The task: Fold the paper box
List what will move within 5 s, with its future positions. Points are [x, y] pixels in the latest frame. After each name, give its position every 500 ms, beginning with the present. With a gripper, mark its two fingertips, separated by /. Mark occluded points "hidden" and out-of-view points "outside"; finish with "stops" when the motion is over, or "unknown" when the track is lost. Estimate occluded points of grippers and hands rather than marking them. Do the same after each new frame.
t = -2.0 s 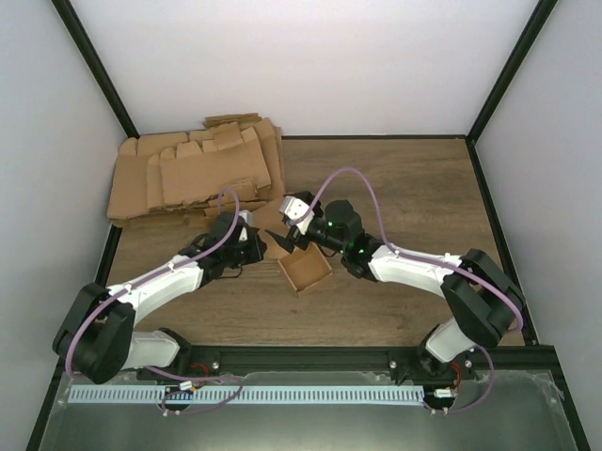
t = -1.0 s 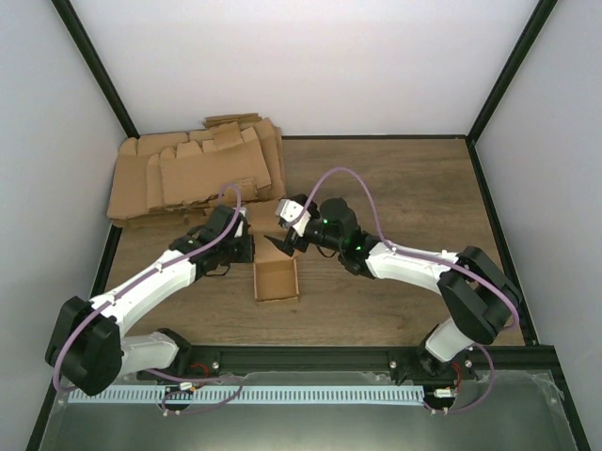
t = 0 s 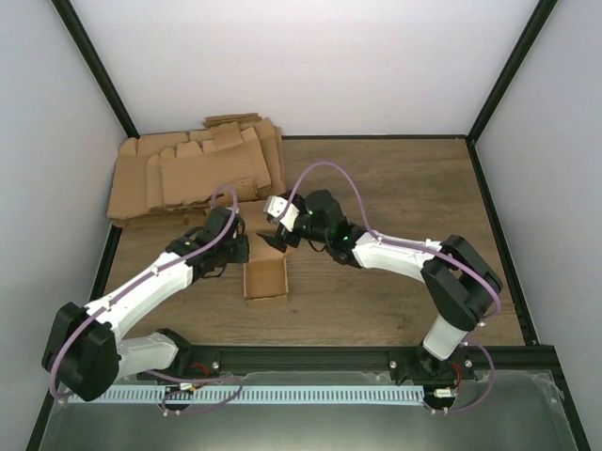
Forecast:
small brown cardboard box: [262, 252] [260, 252] [267, 251] [275, 249] [285, 248] [292, 247] stops
robot's left gripper: [241, 245]/[241, 245] [237, 246]/[238, 246] [243, 247]/[244, 247] [251, 245]/[251, 245] [261, 245]/[261, 245] [267, 242]/[268, 243] stops
robot's right gripper: [258, 235]/[272, 200] [259, 236]/[272, 201] [263, 232]/[281, 199] [288, 222]/[314, 199] [306, 229]/[335, 216] [319, 237]/[344, 230] [319, 239]/[344, 233] [316, 240]/[338, 234] [318, 227]/[334, 224] [311, 235]/[322, 232] [313, 241]/[314, 241]

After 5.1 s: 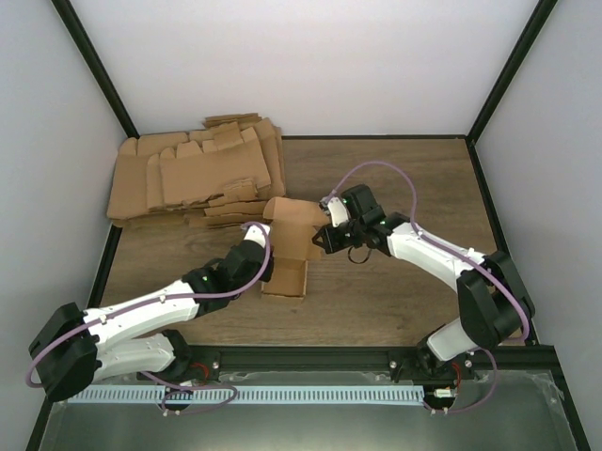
small brown cardboard box: [291, 246] [296, 244] [299, 243] [298, 243] [300, 239] [305, 230] [307, 228] [309, 230] [313, 232] [315, 237] [314, 243]
robot's left gripper: [262, 245]/[273, 248] [234, 231]/[267, 232] [253, 234]/[275, 238] [261, 232]/[279, 236] [275, 232]/[275, 232] [284, 220]/[285, 220] [287, 222]/[287, 221] [288, 230]/[288, 229] [292, 228]/[292, 228] [296, 242]/[297, 241] [277, 248]/[295, 243]
robot's right gripper: [314, 241]/[314, 241] [321, 238]/[321, 238] [322, 236]/[323, 235] [321, 233]/[321, 233] [320, 229]/[320, 229] [325, 216]/[325, 216] [324, 217]/[325, 217] [326, 226]/[326, 226] [328, 228]/[329, 228] [330, 231]/[331, 231] [326, 233]/[327, 233]

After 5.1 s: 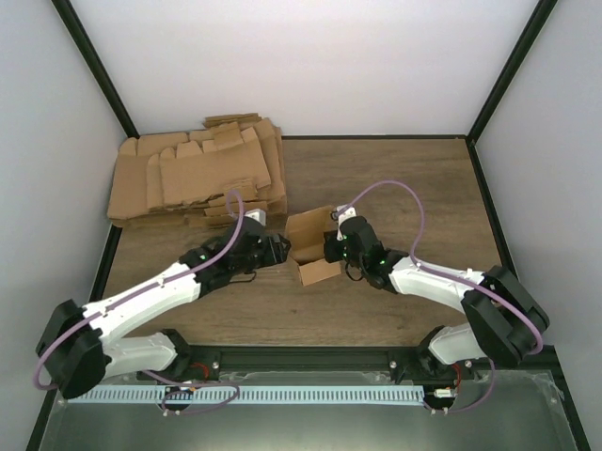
small brown cardboard box: [313, 244] [312, 250] [312, 251] [312, 251] [312, 251] [312, 251] [311, 252] [310, 253] [308, 255] stops
robot's left gripper: [270, 248]/[290, 244] [266, 203]/[294, 210] [293, 216]/[307, 225] [301, 229]/[301, 230] [298, 230]/[299, 230] [298, 230]/[299, 230] [300, 234]/[300, 234] [307, 242]/[308, 242] [307, 256]/[308, 256] stops
robot's right gripper: [325, 234]/[325, 234] [321, 237]/[322, 237] [318, 238]/[318, 238] [315, 238]/[319, 236] [308, 234]/[326, 227] [326, 261]/[348, 258] [311, 269]/[330, 274] [305, 264]/[323, 270] [319, 260]/[335, 266] [344, 257]/[344, 257] [329, 244]/[329, 244]

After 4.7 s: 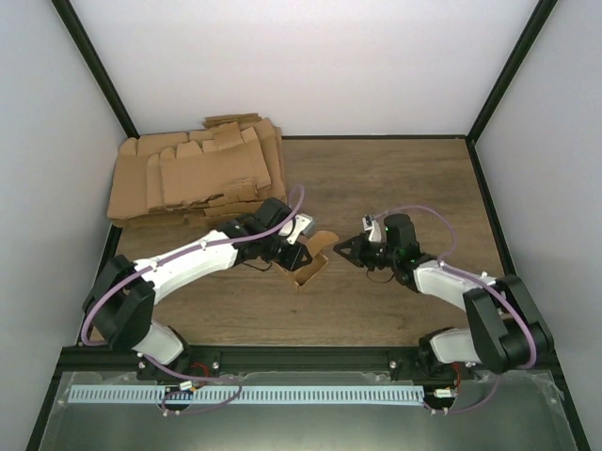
small brown cardboard box: [305, 257] [304, 257] [302, 261] [302, 267] [303, 268] [301, 271] [304, 274] [303, 275] [304, 274] [304, 274] [320, 245]
robot's left gripper: [307, 258]/[311, 260] [307, 259]/[309, 260] [305, 264]/[308, 266] [300, 268]/[319, 280] [271, 262]/[294, 266] [267, 273]/[283, 271] [288, 257]/[303, 256] [281, 245]/[301, 247] [265, 267]/[284, 270] [260, 270]/[281, 273] [261, 262]/[283, 265]
robot's right gripper: [335, 247]/[335, 247] [323, 251]/[323, 251] [329, 252]/[329, 252] [339, 233]/[346, 233] [309, 235]/[326, 229] [306, 264]/[321, 261] [313, 288]/[328, 284] [313, 253]/[335, 248] [311, 244]/[323, 242] [311, 249]/[319, 248] [323, 244]/[328, 245]

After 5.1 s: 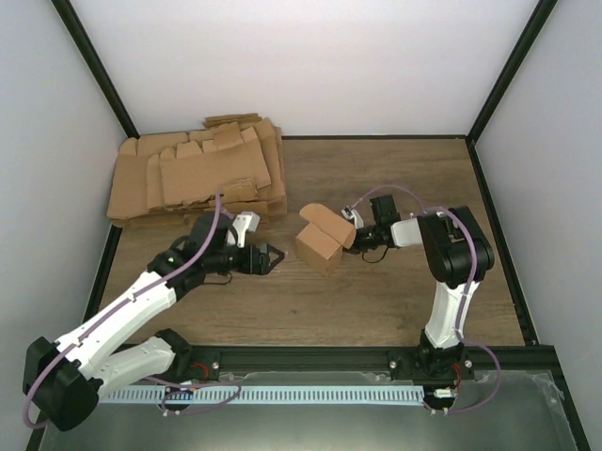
small brown cardboard box: [324, 239] [321, 241] [321, 241] [323, 238] [327, 236] [325, 236] [322, 237] [321, 238] [313, 244] [304, 253] [297, 263]
robot's left gripper: [261, 252]/[284, 256] [278, 246]/[292, 247] [288, 237]/[300, 237] [295, 236]/[305, 236] [302, 233]/[312, 233] [302, 233]/[312, 233] [295, 235]/[308, 235] [287, 224]/[302, 226] [278, 218]/[295, 222] [261, 218]/[282, 227] [267, 232]/[284, 238]
robot's right gripper: [324, 244]/[329, 246] [330, 236]/[336, 238] [334, 214]/[346, 215] [317, 227]/[338, 224] [323, 249]/[349, 244] [323, 255]/[348, 247] [320, 248]/[338, 239] [317, 254]/[341, 239] [318, 254]/[333, 243] [304, 276]/[315, 260] [299, 285]/[309, 268]

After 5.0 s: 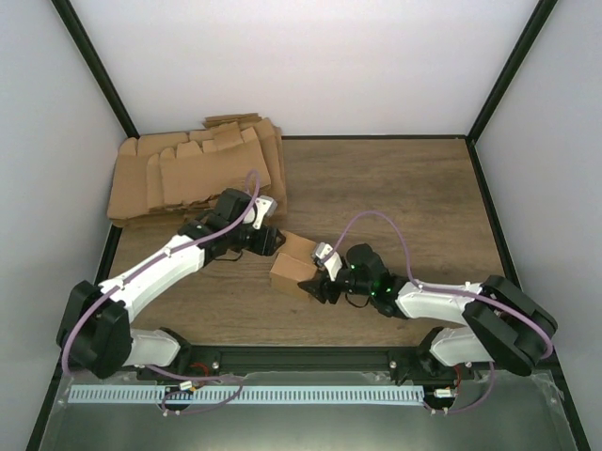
robot's left gripper: [269, 234]/[284, 240] [271, 239]/[280, 243] [271, 242]/[272, 242] [272, 244]/[272, 245] [275, 250]/[276, 251] [275, 260]/[276, 260] [278, 257]/[278, 257] [283, 248]/[283, 249] [280, 255]/[281, 255] [287, 256]/[287, 256] [280, 262]/[281, 262]
robot's right gripper: [299, 285]/[309, 268] [296, 282]/[306, 265] [295, 281]/[306, 265] [294, 278]/[307, 262] [296, 277]/[318, 260] [296, 266]/[322, 257] [298, 273]/[324, 262] [302, 272]/[328, 261] [304, 264]/[328, 260] stops

